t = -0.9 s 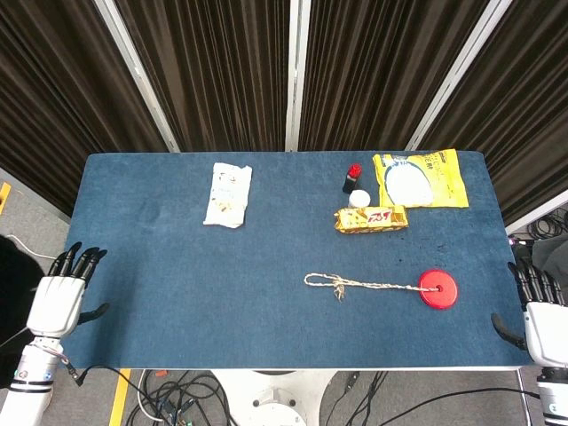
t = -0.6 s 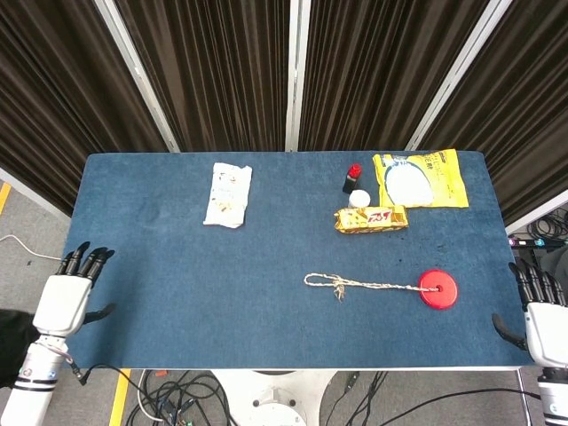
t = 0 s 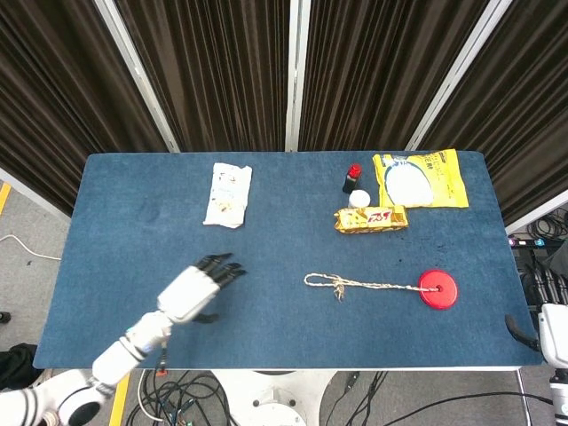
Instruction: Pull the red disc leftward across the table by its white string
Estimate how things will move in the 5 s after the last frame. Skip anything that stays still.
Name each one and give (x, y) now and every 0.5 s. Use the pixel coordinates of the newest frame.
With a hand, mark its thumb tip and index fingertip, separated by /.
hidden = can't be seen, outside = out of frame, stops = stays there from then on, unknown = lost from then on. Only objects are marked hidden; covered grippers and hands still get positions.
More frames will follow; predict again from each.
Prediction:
red disc: (438, 289) (438, 289) (438, 289) (431, 289) (399, 288) (347, 285) (223, 269) (175, 263) (169, 262) stops
white looped string: (357, 284) (357, 284) (357, 284) (354, 287) (324, 291) (274, 276) (151, 249) (105, 242) (134, 245) (151, 246) (149, 246)
left hand: (219, 317)/(247, 272) (274, 320)/(310, 285) (288, 316)/(320, 283) (293, 312)/(322, 283) (278, 301)/(302, 278) (224, 275)/(231, 263) (102, 242)/(104, 228) (61, 236)/(61, 217) (116, 246)/(119, 204) (132, 266)/(132, 209) (106, 287)/(98, 227)
right hand: (508, 315)/(526, 264) (523, 318)/(546, 267) (525, 318)/(549, 268) (527, 318)/(550, 269) (523, 318)/(546, 268) (517, 316)/(538, 266) (508, 314)/(526, 264) (505, 314)/(522, 264) (507, 315)/(525, 265) (505, 316)/(523, 266) (501, 316)/(517, 266)

